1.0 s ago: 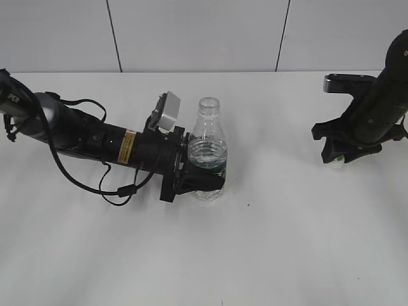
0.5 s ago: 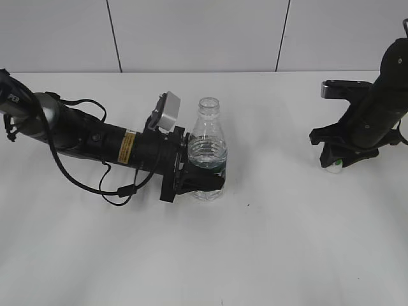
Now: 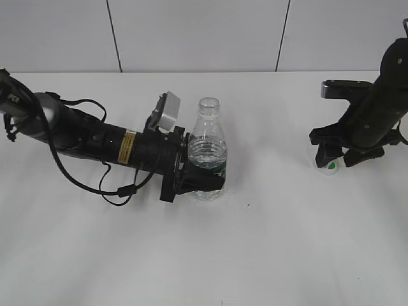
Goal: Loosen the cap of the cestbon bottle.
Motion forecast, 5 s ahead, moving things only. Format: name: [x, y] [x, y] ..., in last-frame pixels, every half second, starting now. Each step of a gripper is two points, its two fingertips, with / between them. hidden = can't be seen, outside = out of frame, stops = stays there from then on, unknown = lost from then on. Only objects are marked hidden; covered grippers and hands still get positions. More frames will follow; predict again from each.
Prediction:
robot's left gripper: [224, 167]/[224, 184] [224, 167]/[224, 184] [220, 170]/[221, 192] [225, 154]/[224, 177] [228, 119]/[227, 145] [229, 58]/[229, 88] outside/[169, 21] [33, 40]/[66, 48] [27, 118]/[59, 122] [17, 146]/[50, 151] outside/[28, 172]
robot's right gripper: [320, 165]/[343, 164] [322, 137]/[348, 136] [325, 120]/[351, 119] [324, 119]/[351, 119] [324, 120]/[351, 119] [325, 122]/[351, 122] [331, 113]/[358, 112] [337, 104]/[365, 103] [359, 135]/[389, 132] [381, 156]/outside [393, 182]/outside

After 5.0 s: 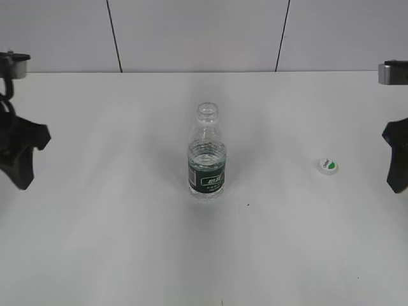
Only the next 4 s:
robot's left gripper: outside/[28, 172] outside outside stops
robot's right gripper: [393, 182]/outside outside outside stops

